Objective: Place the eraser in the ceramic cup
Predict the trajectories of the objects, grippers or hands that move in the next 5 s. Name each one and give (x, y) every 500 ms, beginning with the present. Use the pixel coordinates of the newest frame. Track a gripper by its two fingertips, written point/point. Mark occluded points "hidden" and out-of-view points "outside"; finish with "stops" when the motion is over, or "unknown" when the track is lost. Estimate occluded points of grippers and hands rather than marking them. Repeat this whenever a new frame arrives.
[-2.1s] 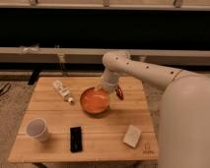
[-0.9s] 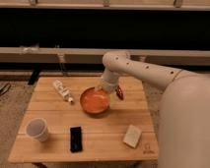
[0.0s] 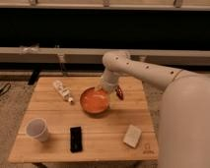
robot's right gripper: (110, 107)/(95, 93) (110, 107)/(94, 93) (103, 114)/(84, 100) (91, 130)/(66, 120) (82, 139)/(53, 138) (81, 141)/(55, 141) (83, 137)/(59, 137) (82, 136)/(58, 135) (82, 137)/(60, 135) (83, 137)/(63, 134) (78, 136)/(70, 135)

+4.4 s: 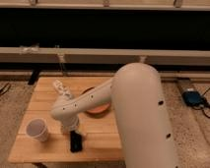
black eraser: (76, 140) (75, 139) (75, 138) (74, 130) (70, 118) (61, 112) (47, 110) (38, 113) (35, 118) (33, 119) (33, 120)
robot's right gripper: (83, 137)/(62, 134) (79, 137)/(68, 135) (77, 136)/(71, 135) (78, 127)/(72, 125) (77, 113)/(71, 111) (68, 104)/(61, 101) (51, 104)/(44, 102) (43, 107)/(35, 105) (38, 111)/(30, 109) (36, 112)/(28, 110) (41, 114)/(22, 110)

